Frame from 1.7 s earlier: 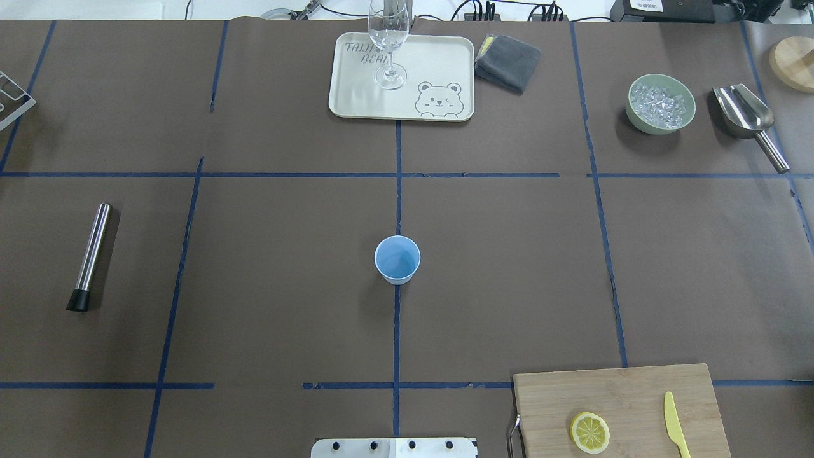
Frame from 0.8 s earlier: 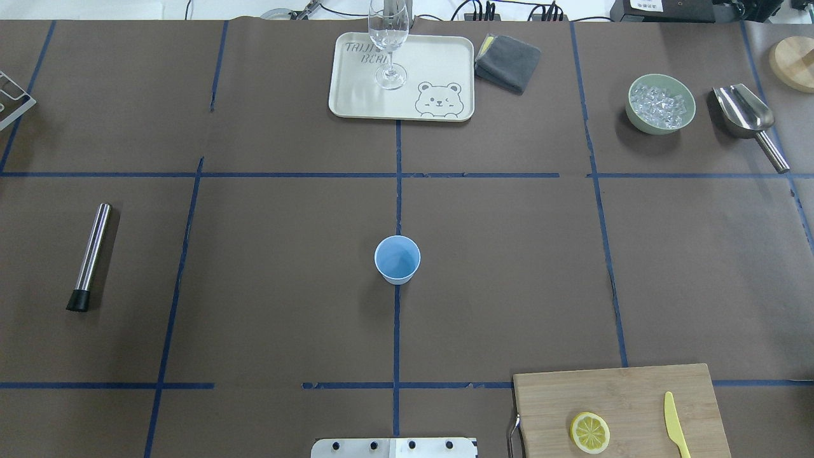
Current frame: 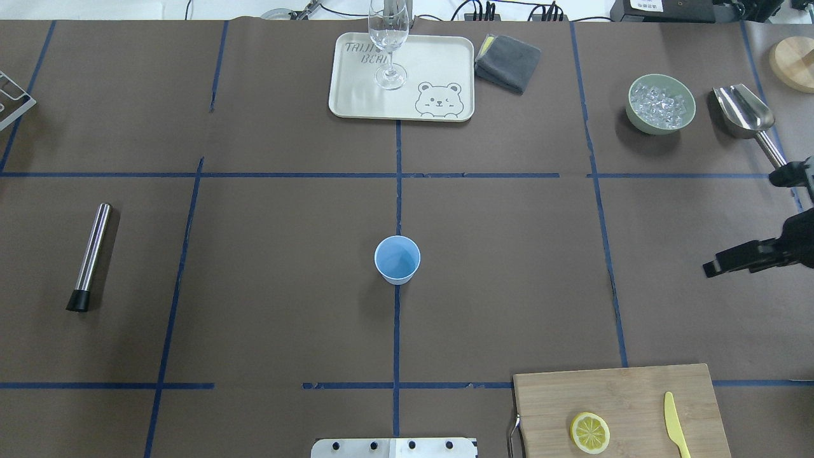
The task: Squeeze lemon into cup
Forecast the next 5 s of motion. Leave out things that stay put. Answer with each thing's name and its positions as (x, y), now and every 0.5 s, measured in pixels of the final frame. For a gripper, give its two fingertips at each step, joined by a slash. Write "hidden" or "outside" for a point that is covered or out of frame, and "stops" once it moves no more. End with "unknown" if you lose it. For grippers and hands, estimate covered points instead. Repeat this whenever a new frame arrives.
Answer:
lemon slice: (590, 433) (590, 433) (590, 433) (590, 433) (590, 433) (590, 433) (590, 433) (592, 430) (594, 428) (597, 423) (585, 402)
robot's right gripper: (702, 274)/(743, 271) (584, 365)/(631, 365) (560, 406)/(610, 406) (565, 408)/(617, 409) (562, 418)/(614, 420) (565, 422)/(615, 423) (568, 422)/(610, 423) (571, 422)/(605, 423) (573, 419)/(601, 420) (581, 416)/(602, 417) (571, 393)/(594, 396)

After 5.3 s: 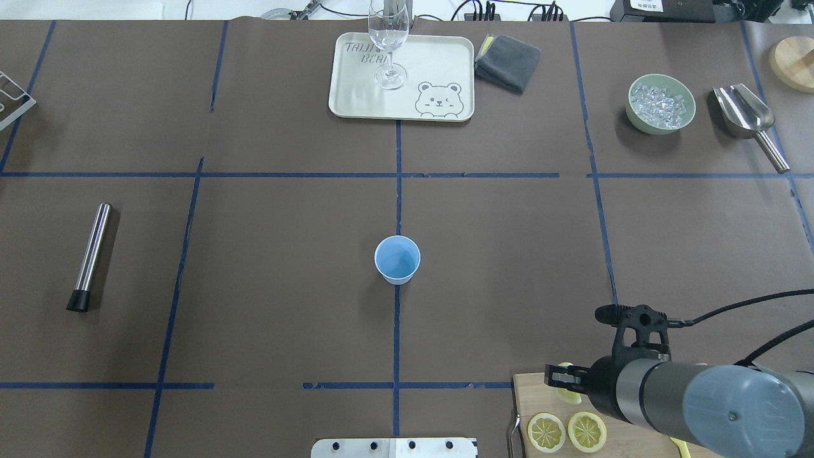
lemon slice: (568, 383) (476, 313) (417, 267) (403, 254) (399, 263) stops
steel muddler with black tip: (90, 257) (90, 257) (90, 257) (90, 257) (90, 257) (90, 257) (90, 257) (90, 257) (90, 257) (99, 251) (113, 241)
robot's left gripper: outside outside outside outside outside outside (10, 212)/(53, 215) (61, 215)/(104, 218) (78, 222)/(120, 226) (87, 228)/(117, 231) (103, 226)/(117, 228)
robot's right gripper: (546, 371)/(569, 374) (461, 299)/(486, 306) (407, 253)/(433, 262) (394, 237)/(423, 248) (390, 238)/(424, 251) (412, 228)/(457, 247) (533, 224)/(585, 239) (583, 226)/(637, 237) stops

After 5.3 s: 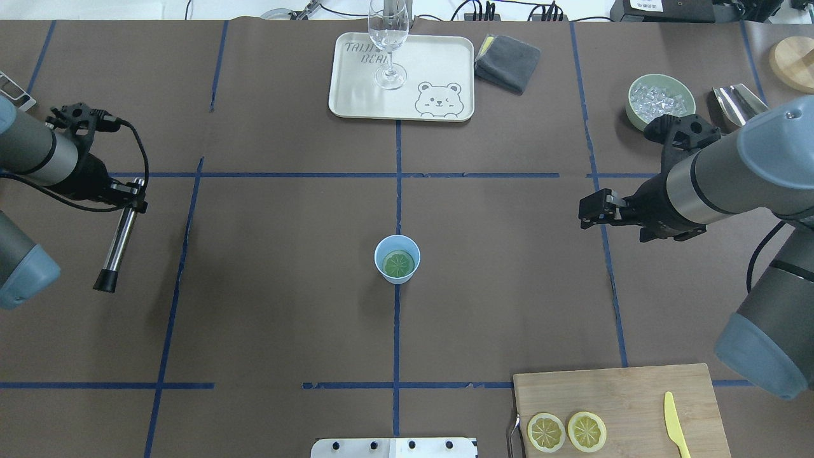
steel muddler with black tip: (122, 235) (239, 223) (359, 220) (397, 219) (400, 218) (401, 218) (399, 221) (397, 225) (409, 216) (408, 171) (367, 138)
robot's left gripper: (132, 207)/(146, 209) (251, 190)/(264, 195) (373, 180)/(387, 189) (401, 182)/(416, 190) (401, 181)/(417, 190) (402, 184)/(417, 193) (402, 189)/(416, 198) (398, 196)/(412, 205) (413, 186)/(428, 196) (414, 134)/(430, 146) (379, 106)/(394, 118)
robot's right gripper: (585, 224)/(639, 236) (592, 215)/(646, 229) (596, 211)/(651, 224) (601, 211)/(655, 225) (609, 209)/(663, 222) (609, 209)/(663, 222) (607, 208)/(661, 222) (607, 208)/(661, 221) (606, 208)/(660, 221) (608, 208)/(662, 221) (613, 211)/(667, 225)

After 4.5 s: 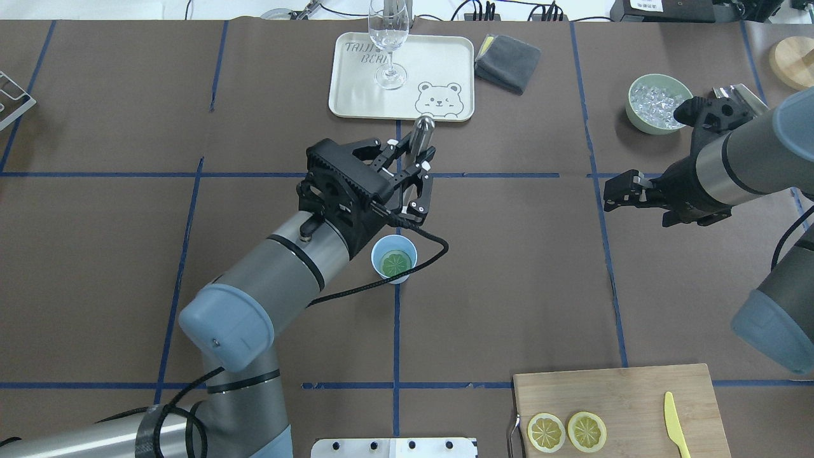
steel muddler with black tip: (411, 173) (370, 140) (281, 161) (186, 190) (110, 225) (95, 248) (92, 256) stops
robot's left gripper: (415, 140)/(431, 151) (383, 106)/(398, 119) (295, 115)/(308, 125) (199, 158)/(212, 166) (114, 191)/(129, 196) (101, 224)/(116, 225) (96, 229)/(111, 230) (92, 231)/(107, 233) (92, 233)/(107, 234) (85, 231)/(112, 234) (48, 200)/(97, 205)
robot's right gripper: (608, 207)/(662, 221) (612, 211)/(666, 225) (624, 210)/(678, 223) (648, 226)/(702, 239) (659, 230)/(712, 242) (666, 230)/(719, 242) (667, 230)/(721, 242) (668, 230)/(721, 242) (668, 229)/(721, 241) (669, 228)/(722, 241) (685, 222)/(739, 233)

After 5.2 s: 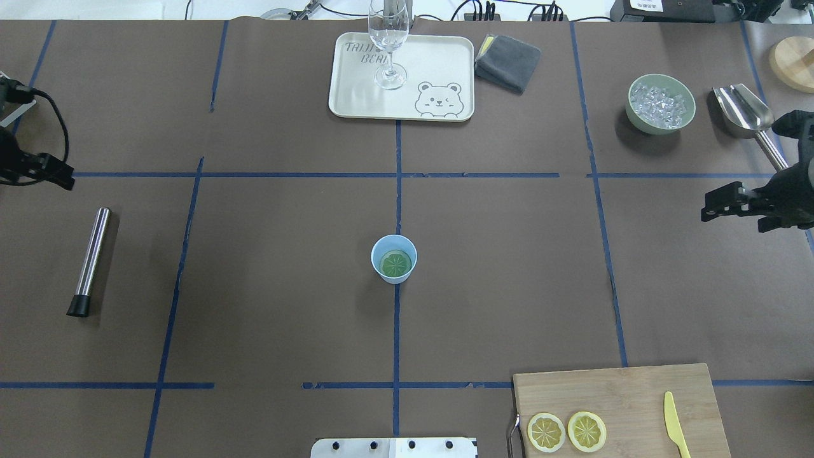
robot's left gripper: (20, 179)/(70, 186) outside outside outside outside outside outside outside outside outside outside
robot's right gripper: (708, 217)/(762, 226) (801, 204)/outside outside outside outside outside outside outside outside stops

